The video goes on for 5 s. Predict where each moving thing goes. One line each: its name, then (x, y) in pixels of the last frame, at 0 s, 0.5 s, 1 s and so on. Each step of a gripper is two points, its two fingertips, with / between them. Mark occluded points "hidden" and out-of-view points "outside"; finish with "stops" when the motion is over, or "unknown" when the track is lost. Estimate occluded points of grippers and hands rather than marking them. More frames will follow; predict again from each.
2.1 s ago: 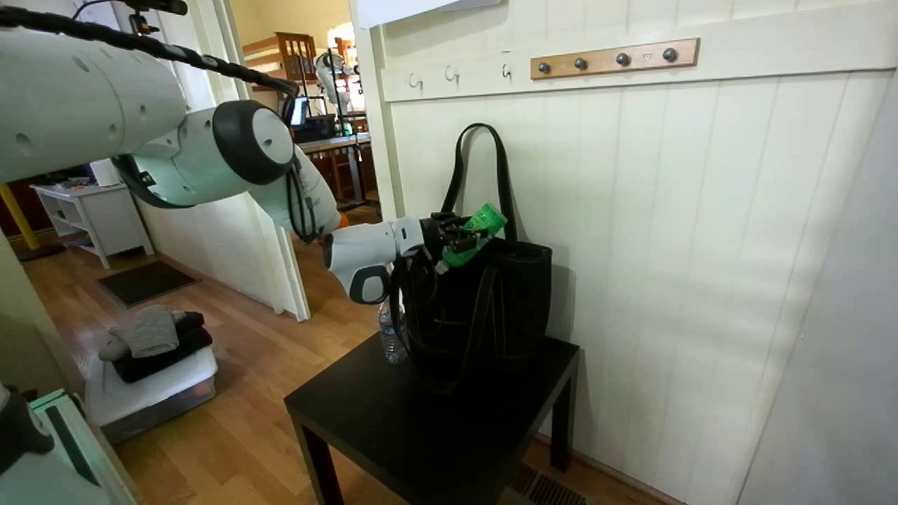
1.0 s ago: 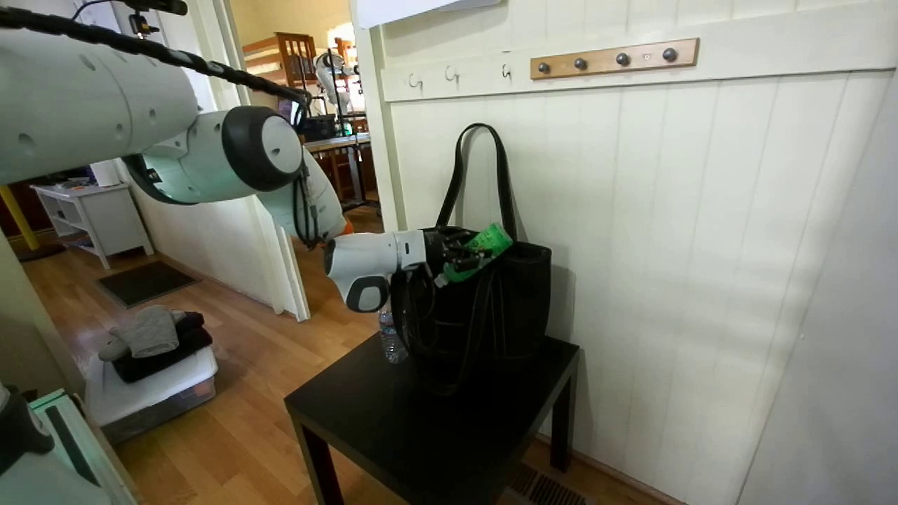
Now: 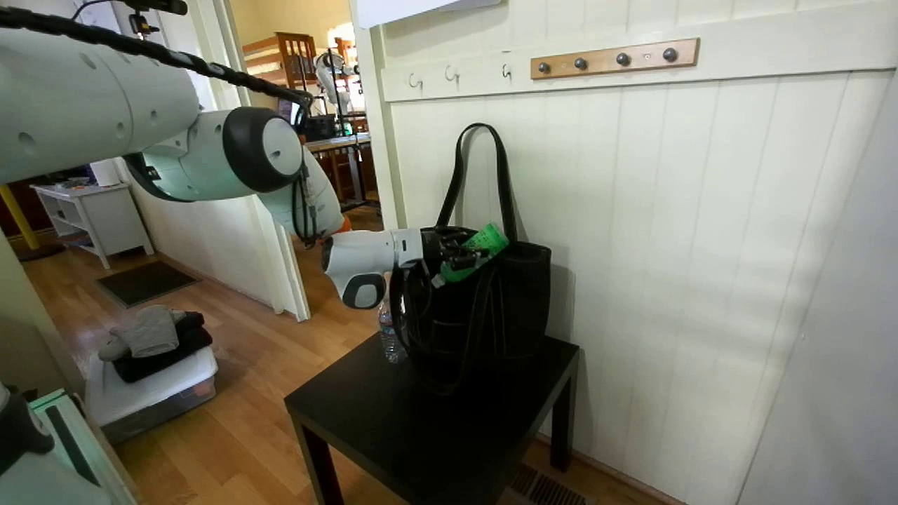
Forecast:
green plastic bottle: (473, 252) (475, 253) (477, 254) (474, 252) (472, 250) (470, 246) (468, 240) (467, 233) (470, 236) (472, 247) (478, 250)
gripper: (486, 249)/(476, 237) (486, 253)/(475, 241) (490, 248)/(479, 238) (490, 248)/(478, 238) (484, 245)/(472, 236) (482, 239)/(470, 232) (478, 235)/(465, 226) (480, 223)/(467, 215) (481, 227)/(468, 219) (485, 241)/(472, 232) (490, 242)/(478, 232)

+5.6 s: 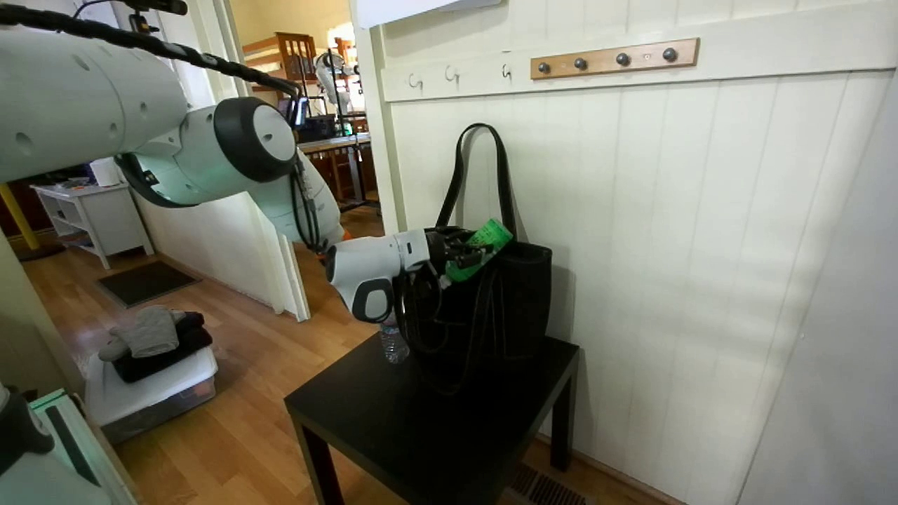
green plastic bottle: (478, 251) (476, 245) (474, 244) (473, 248) (472, 252) (465, 267) (457, 283) (456, 284) stops
gripper: (490, 245)/(478, 234) (487, 238)/(475, 227) (486, 237)/(474, 226) (486, 241)/(473, 231) (486, 247)/(472, 236) (488, 251)/(468, 237) (484, 252)/(463, 238) (480, 258)/(459, 242) (476, 265)/(456, 248) (472, 260)/(450, 245) (465, 259)/(440, 246)

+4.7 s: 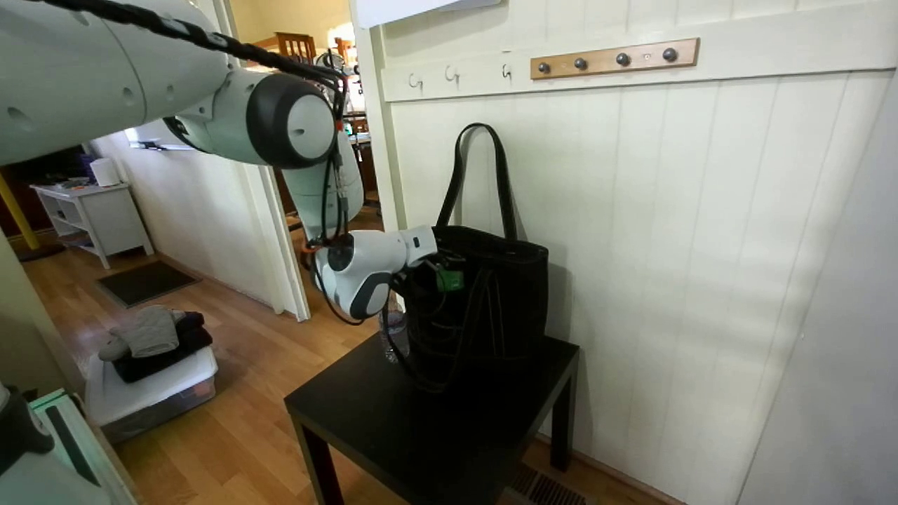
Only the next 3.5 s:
gripper: (465, 257)/(441, 244) (465, 259)/(439, 247) (460, 254)/(432, 243) (453, 256)/(421, 245) (444, 265)/(411, 252) (440, 274)/(407, 259) (441, 280)/(407, 267) (441, 277)/(404, 267)

